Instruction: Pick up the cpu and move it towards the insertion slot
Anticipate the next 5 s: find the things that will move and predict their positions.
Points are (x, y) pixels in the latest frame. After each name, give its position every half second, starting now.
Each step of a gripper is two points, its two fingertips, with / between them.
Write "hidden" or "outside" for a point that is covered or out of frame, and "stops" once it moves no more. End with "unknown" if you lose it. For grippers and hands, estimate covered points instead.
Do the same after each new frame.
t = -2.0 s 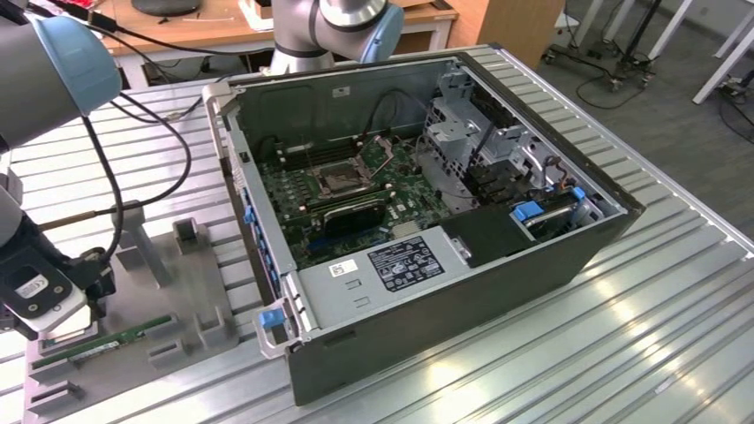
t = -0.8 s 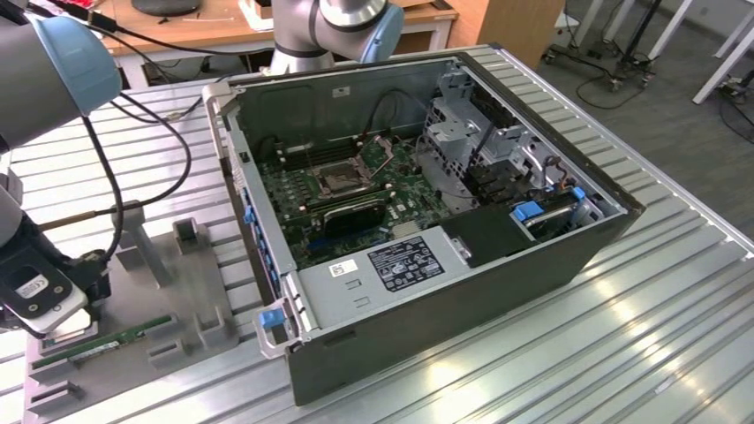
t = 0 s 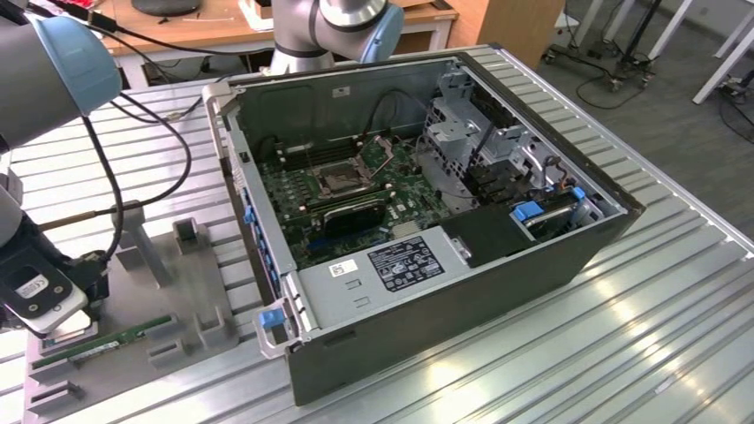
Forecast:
square silver CPU: (68, 319) (65, 316) (61, 312) (56, 309) (49, 303) (42, 297) (35, 291) (28, 285) (24, 281) stops
gripper: (150, 360)/(111, 375) (149, 359)/(110, 374) (147, 356)/(107, 370) (144, 351)/(103, 366) (140, 346)/(99, 361) (137, 341)/(94, 356) (133, 336)/(89, 351) (130, 331)/(85, 347) stops

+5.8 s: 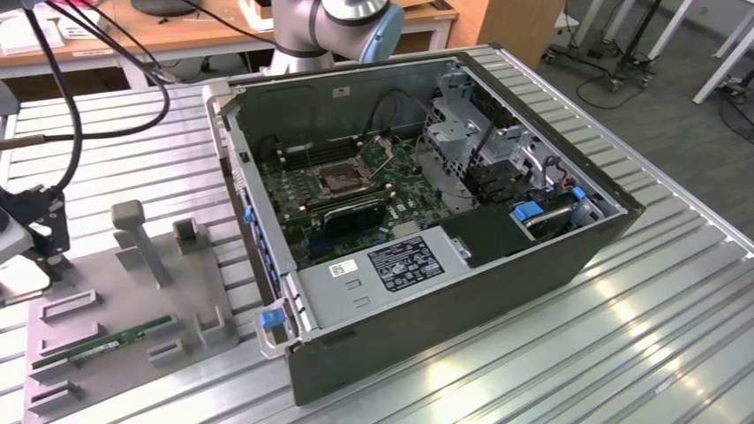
square silver CPU: (19, 277) (13, 269) (7, 261) (3, 251) (1, 245) hidden hidden hidden hidden (0, 221) (0, 221)
gripper: (127, 327)/(81, 342) (124, 322)/(77, 338) (119, 316)/(72, 332) (114, 308)/(65, 324) (108, 300)/(57, 315) (102, 291)/(49, 307) (99, 287)/(46, 303) (99, 286)/(45, 302) (100, 286)/(46, 302) (104, 285)/(50, 301) (110, 283)/(57, 299)

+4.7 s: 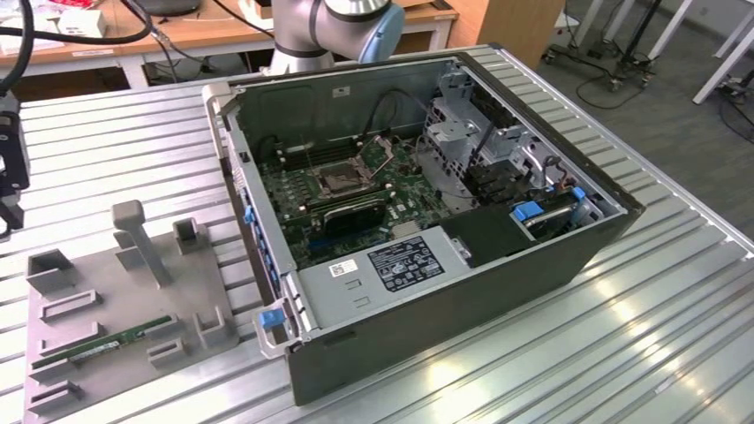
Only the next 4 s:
square silver CPU: (0, 221) (0, 220) (1, 219) (1, 218) (1, 217) (4, 216) (11, 214) (21, 213) (27, 212)
gripper: (106, 284)/(53, 300) (112, 282)/(59, 298) (113, 282)/(60, 298) (113, 282)/(61, 298) (116, 281)/(64, 297) (123, 279)/(70, 295) (131, 277)/(79, 292) (140, 275)/(89, 290) (149, 272)/(100, 287)

